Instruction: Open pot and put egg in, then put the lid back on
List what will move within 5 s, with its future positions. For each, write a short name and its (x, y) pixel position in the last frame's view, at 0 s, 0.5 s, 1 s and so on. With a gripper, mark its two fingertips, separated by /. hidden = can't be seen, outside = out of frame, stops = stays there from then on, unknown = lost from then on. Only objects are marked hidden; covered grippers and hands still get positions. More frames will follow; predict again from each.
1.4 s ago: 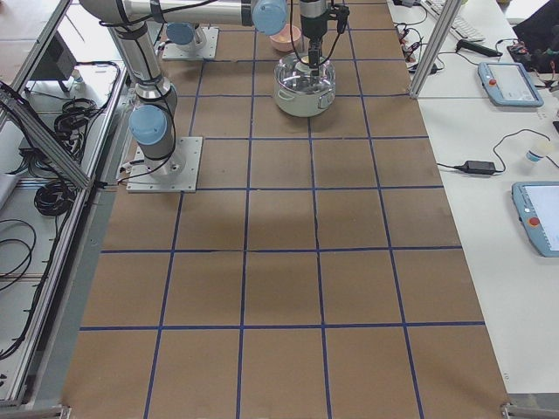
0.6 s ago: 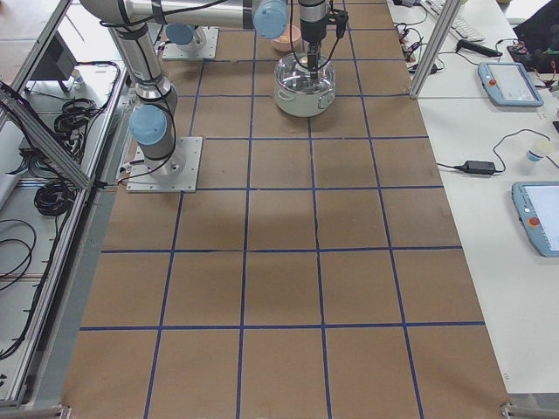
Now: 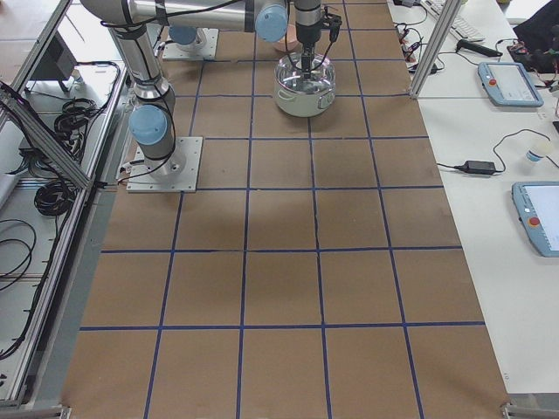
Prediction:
glass pot lid: (305, 72) (305, 72) (305, 72) (305, 71) (306, 71) (307, 70) (312, 70) (318, 70) (323, 78) (328, 92) (332, 106)
robot's left gripper: outside (284, 4)/(284, 15) (287, 20)/(284, 31) (291, 24)/(286, 35) (288, 28)/(281, 39) (286, 32)/(277, 41) (286, 33)/(276, 43) (286, 34)/(276, 44) (288, 36)/(279, 46) stops
robot's right gripper: (312, 61)/(308, 79) (308, 49)/(304, 66) (307, 51)/(304, 67) (307, 52)/(308, 68) (305, 56)/(306, 71) (308, 58)/(309, 68) (310, 57)/(311, 66) (319, 55)/(319, 64) (332, 62)/(332, 72) (336, 79)/(337, 89) (337, 88)/(338, 99)

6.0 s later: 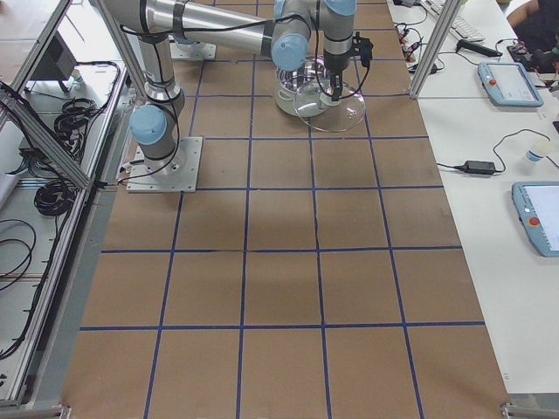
robot's left gripper: (285, 37)/(278, 45) (284, 39)/(280, 45) (284, 39)/(280, 45) (285, 38)/(280, 44) (284, 33)/(280, 38) (286, 28)/(283, 33) (296, 20)/(293, 26) (305, 27)/(304, 33) (306, 47)/(306, 53) (302, 57)/(302, 64) (303, 62)/(303, 70)

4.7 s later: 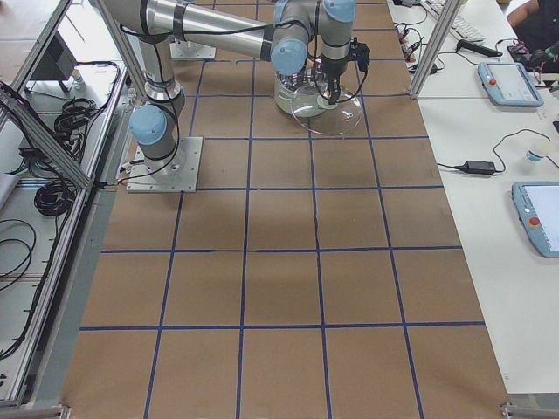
glass pot lid: (326, 109) (326, 110) (322, 97) (319, 82) (315, 67) (311, 65) (308, 65) (304, 65) (303, 66) (303, 68) (305, 72)
robot's left gripper: (302, 60)/(302, 68) (303, 60)/(303, 68) (309, 23)/(311, 36) outside outside stops
robot's right gripper: (331, 92)/(332, 103) (331, 92)/(332, 103) (331, 90)/(332, 101) (326, 70)/(326, 81) (317, 50)/(316, 59) (310, 55)/(310, 65) stops

